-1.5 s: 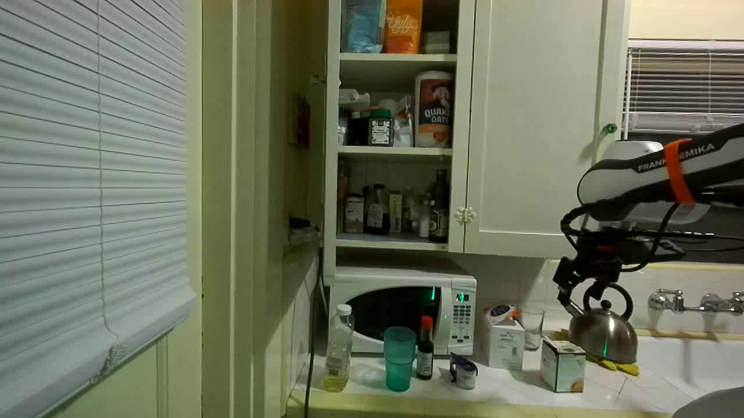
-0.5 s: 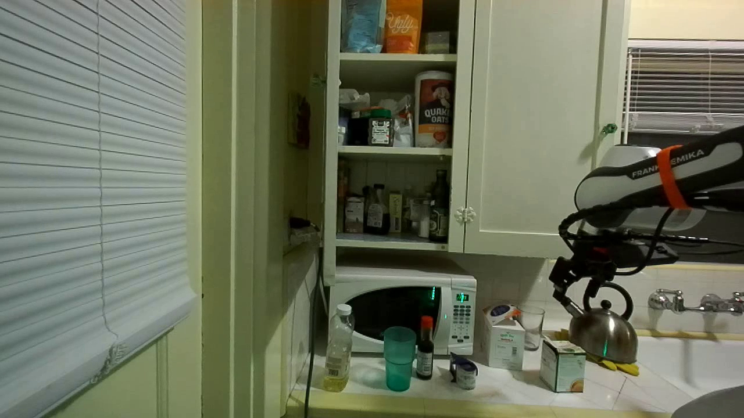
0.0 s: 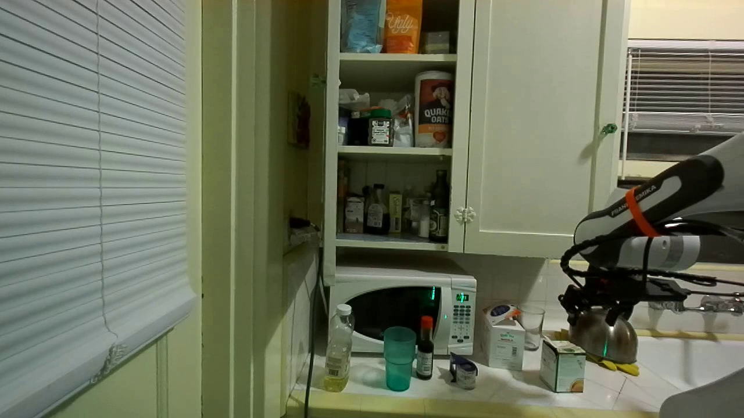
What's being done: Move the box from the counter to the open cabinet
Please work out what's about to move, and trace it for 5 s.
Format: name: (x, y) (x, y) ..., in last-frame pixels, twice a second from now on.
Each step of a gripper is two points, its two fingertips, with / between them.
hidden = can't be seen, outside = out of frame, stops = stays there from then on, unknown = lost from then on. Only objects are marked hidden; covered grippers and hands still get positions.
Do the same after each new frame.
gripper: (606, 324)/(572, 325) (613, 330)/(574, 322) (608, 326)/(570, 317) (593, 330)/(557, 319) (595, 343)/(561, 332) (594, 343)/(561, 331) (584, 349)/(556, 334) (585, 360)/(559, 343) (578, 363)/(561, 351) (572, 359)/(560, 351) (567, 342)/(560, 339)

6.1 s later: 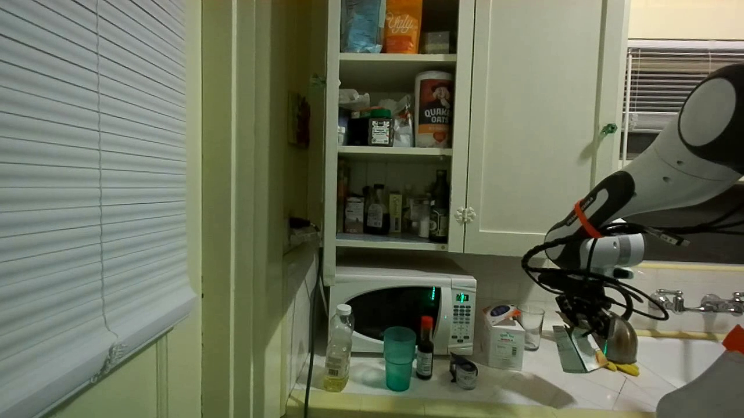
small white and green box: (578, 348) (567, 349) (560, 359) stops
gripper: (585, 341)/(578, 338) (579, 343)/(570, 336) (580, 347)/(556, 329) (588, 353)/(559, 334) (589, 342)/(562, 324) (597, 338)/(562, 324) (602, 335)/(565, 325) (592, 328)/(559, 326) (587, 327)/(562, 332) (586, 327)/(564, 334) (571, 322)/(555, 333)

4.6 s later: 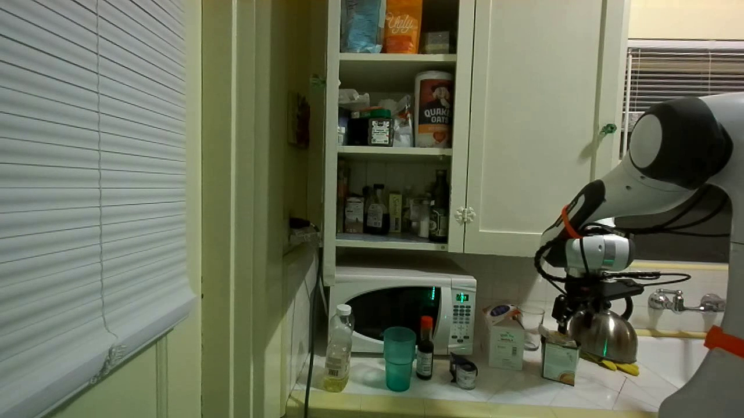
small white and green box: (560, 360) (560, 360) (560, 360) (560, 360) (559, 360) (558, 358) (557, 352) (557, 347) (558, 341) (551, 331) (536, 315)
gripper: (586, 327)/(563, 333) (567, 322)/(553, 334) (564, 329)/(556, 343) (563, 333)/(557, 347) (559, 338)/(556, 353) (558, 345)/(558, 358) (557, 343)/(556, 354) (561, 338)/(558, 348) (565, 332)/(560, 341) (555, 321)/(550, 331) (540, 304)/(536, 315)

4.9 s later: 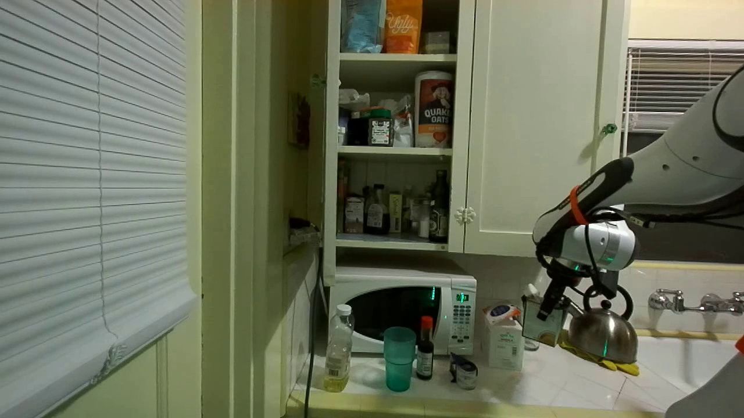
small white and green box: (543, 320) (518, 300) (497, 281) (491, 275) (491, 275) (464, 256) (434, 229) (420, 216) (414, 214) (412, 223) (412, 224)
gripper: (545, 309)/(541, 319) (520, 290)/(517, 300) (493, 268)/(491, 276) (491, 266)/(489, 274) (491, 266)/(489, 274) (463, 253)/(463, 258) (433, 225)/(433, 230) (417, 212)/(417, 216) (416, 207)/(413, 213) (414, 200)/(407, 213) (415, 199)/(408, 216)

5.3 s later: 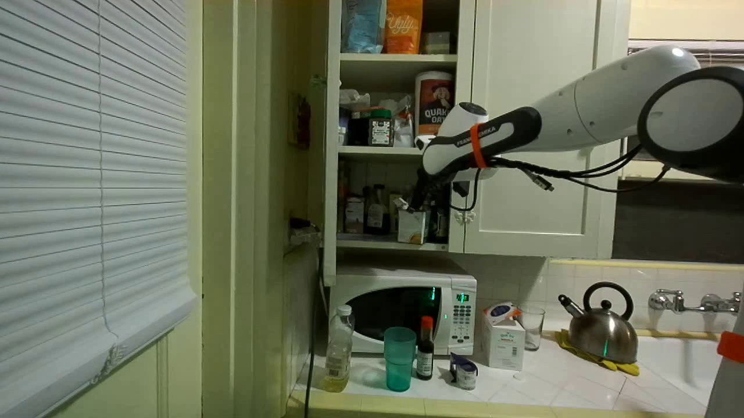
gripper: (415, 193)/(410, 212) (422, 183)/(412, 201) (436, 189)/(420, 205) (439, 197)/(422, 212) (437, 220)/(423, 228) (416, 231)/(414, 232) (412, 233)/(412, 233) (409, 232)/(409, 233) (409, 230)/(409, 230) (403, 227)/(403, 228) (402, 226)/(400, 227)

